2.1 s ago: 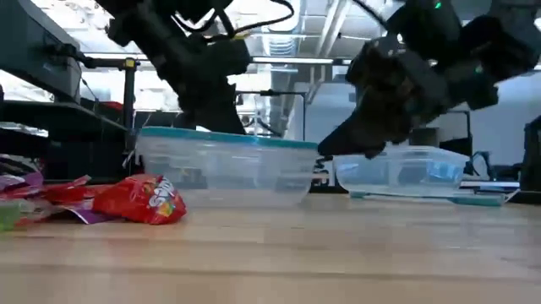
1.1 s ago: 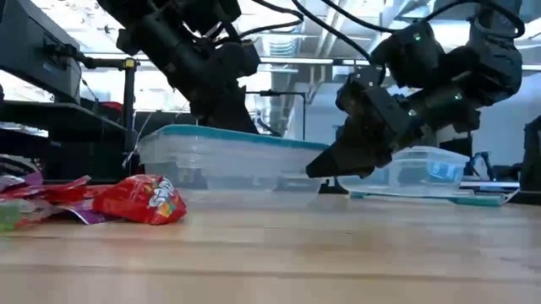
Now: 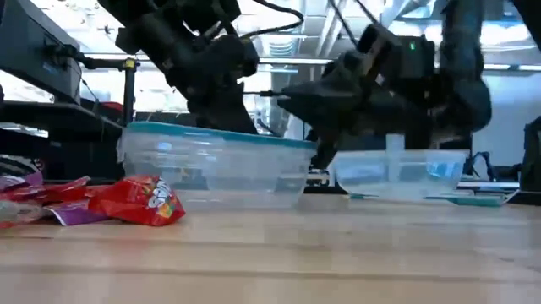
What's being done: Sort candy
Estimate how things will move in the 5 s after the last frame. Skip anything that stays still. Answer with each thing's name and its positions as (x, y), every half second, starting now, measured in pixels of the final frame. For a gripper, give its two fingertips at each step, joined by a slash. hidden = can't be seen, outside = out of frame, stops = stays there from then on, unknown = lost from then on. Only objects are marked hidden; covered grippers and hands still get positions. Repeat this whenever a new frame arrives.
clear plastic container: (218, 170) (220, 170) (206, 168) (184, 168) (149, 171) (134, 172) (145, 172) (162, 171) (230, 172) (240, 171) (231, 171)
clear lid with teal rim: (220, 137) (222, 137) (208, 136) (184, 137) (149, 141) (133, 143) (145, 142) (161, 140) (230, 140) (241, 141) (233, 140)
robot's left gripper: (239, 170)/(239, 170) (243, 169)/(243, 169) (244, 168)/(244, 168) (225, 106)/(225, 106) (193, 170)/(193, 170) (182, 94)/(182, 94) (151, 145)/(151, 145) (191, 101)/(191, 101) (230, 154)/(230, 154) (239, 155)/(239, 155) (238, 157)/(238, 157)
robot's right gripper: (284, 90)/(281, 98) (317, 120)/(314, 125) (328, 156)/(325, 160) (309, 163)/(307, 173) (258, 162)/(260, 171) (262, 163)/(264, 171) (266, 167)/(266, 174) (265, 108)/(265, 123) (285, 133)/(281, 147) (306, 161)/(307, 172) (292, 125)/(293, 138)

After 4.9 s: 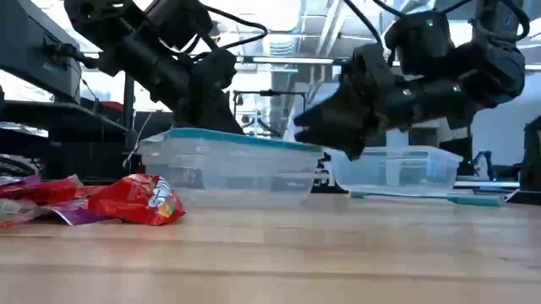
clear plastic container: (232, 171) (230, 171) (224, 170) (219, 169) (213, 169) (214, 169) (208, 170) (182, 170) (221, 170) (259, 171) (282, 171)
clear lid with teal rim: (233, 140) (232, 140) (226, 139) (220, 138) (214, 137) (215, 136) (208, 138) (181, 138) (221, 139) (260, 141) (284, 142)
robot's left gripper: (239, 156)/(239, 156) (234, 162)/(234, 162) (233, 161)/(233, 161) (229, 165)/(229, 165) (232, 177)/(232, 177) (240, 175)/(240, 175) (242, 164)/(242, 164) (183, 133)/(183, 133) (168, 137)/(168, 137) (225, 84)/(225, 84) (288, 100)/(288, 100)
robot's right gripper: (293, 123)/(293, 136) (318, 161)/(318, 169) (303, 160)/(302, 168) (286, 147)/(282, 157) (275, 142)/(272, 151) (282, 129)/(281, 131) (326, 54)/(324, 59) (261, 108)/(261, 108) (273, 151)/(273, 151) (323, 85)/(323, 85) (405, 179)/(405, 186)

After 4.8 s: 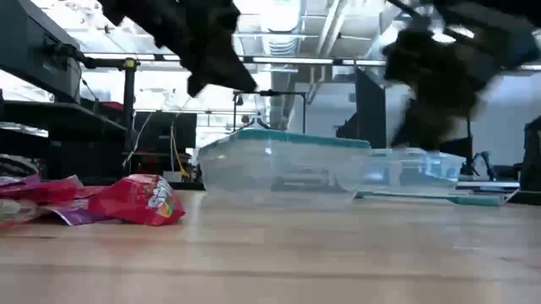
clear plastic container: (282, 171) (282, 171) (279, 171) (273, 169) (273, 165) (276, 162) (276, 166) (277, 170) (265, 171) (250, 171) (257, 171)
clear lid with teal rim: (284, 142) (283, 141) (280, 141) (274, 140) (275, 136) (278, 132) (279, 136) (280, 139) (268, 140) (250, 139) (255, 140)
robot's left gripper: (259, 79)/(259, 79) (298, 139)/(298, 139) (297, 146)/(297, 146) (291, 154)/(291, 154) (288, 157)/(288, 157) (297, 174)/(297, 174) (310, 179)/(310, 179) (307, 185)/(307, 185) (299, 103)/(299, 103) (214, 145)/(214, 145) (251, 96)/(251, 96)
robot's right gripper: (388, 147)/(387, 147) (363, 153)/(363, 172) (341, 151)/(340, 170) (311, 140)/(312, 158) (323, 134)/(322, 146) (321, 146)/(321, 157) (319, 147)/(319, 147) (318, 105)/(318, 106) (332, 59)/(332, 59) (301, 154)/(301, 154) (308, 102)/(308, 102)

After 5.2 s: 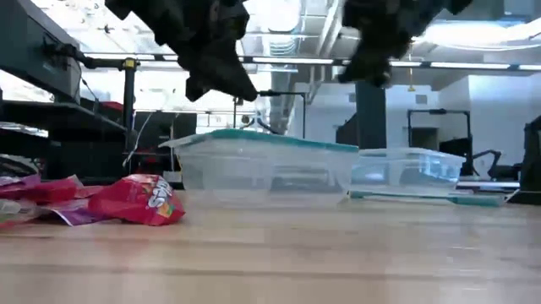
clear plastic container: (264, 171) (264, 171) (267, 169) (256, 165) (246, 161) (249, 164) (253, 168) (253, 170) (247, 170) stops
clear lid with teal rim: (261, 141) (261, 141) (265, 139) (252, 134) (239, 130) (242, 131) (246, 133) (245, 133) (240, 133) stops
robot's left gripper: (259, 86)/(259, 86) (293, 124)/(293, 124) (293, 153)/(293, 153) (279, 145)/(279, 145) (286, 140)/(286, 140) (283, 166)/(283, 166) (289, 174)/(289, 174) (282, 94)/(282, 94) (234, 72)/(234, 72) stops
robot's right gripper: (342, 84)/(342, 84) (384, 173)/(385, 187) (349, 171)/(350, 185) (369, 158)/(358, 174) (336, 140)/(331, 154) (338, 133)/(334, 142) (367, 88)/(365, 94) (364, 17)/(363, 17) (378, 161)/(378, 165) (370, 148)/(368, 162) (374, 143)/(372, 159)

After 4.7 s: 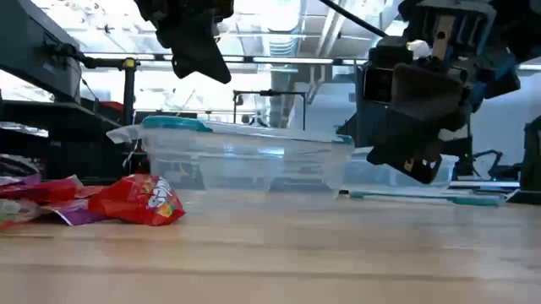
clear plastic container: (246, 170) (246, 170) (246, 170) (246, 170) (246, 170) (246, 170) (245, 170) (242, 170) (242, 173) (258, 175) (268, 173)
clear lid with teal rim: (238, 133) (238, 133) (238, 133) (238, 133) (238, 133) (238, 133) (238, 133) (233, 131) (228, 125) (230, 92) (235, 51)
robot's left gripper: (231, 70)/(231, 70) (231, 69)/(231, 69) (238, 74)/(238, 74) (245, 69)/(245, 69) (237, 69)/(237, 69) (220, 54)/(220, 54) (220, 50)/(220, 50) (220, 50)/(220, 50) (220, 50)/(220, 50) (221, 49)/(221, 49) (220, 1)/(220, 1)
robot's right gripper: (372, 145)/(370, 160) (372, 138)/(371, 154) (345, 133)/(346, 147) (347, 121)/(349, 152) (347, 115)/(350, 156) (343, 119)/(346, 156) (327, 156)/(337, 185) (300, 112)/(305, 151) (302, 135)/(303, 139) (293, 51)/(293, 52) outside

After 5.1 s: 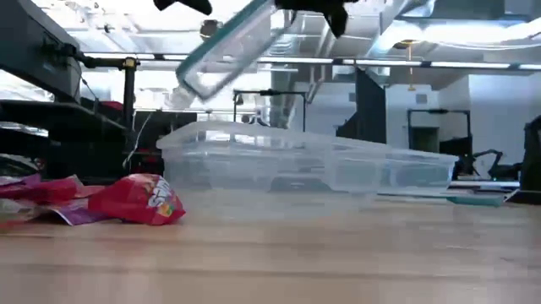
clear plastic container: (269, 173) (269, 173) (269, 171) (263, 171) (256, 172) (253, 172) (253, 172) (253, 172) (253, 172) (253, 172) (269, 171)
clear lid with teal rim: (235, 44) (161, 68) (118, 139) hidden hidden hidden hidden hidden hidden hidden hidden
robot's left gripper: (211, 2)/(211, 2) outside outside outside outside (128, 84)/(128, 84) (121, 164)/(121, 164) (62, 190)/(62, 190) (80, 144)/(80, 144) (91, 91)/(91, 91) (94, 76)/(94, 76)
robot's right gripper: (274, 5)/(274, 5) (196, 67)/(196, 67) (199, 145)/(199, 144) (201, 133)/(200, 129) (208, 108)/(207, 94) (319, 54)/(312, 67) (323, 90)/(318, 99) (331, 107)/(324, 114) (309, 86)/(299, 89) (307, 144)/(294, 139) (297, 175)/(293, 172)

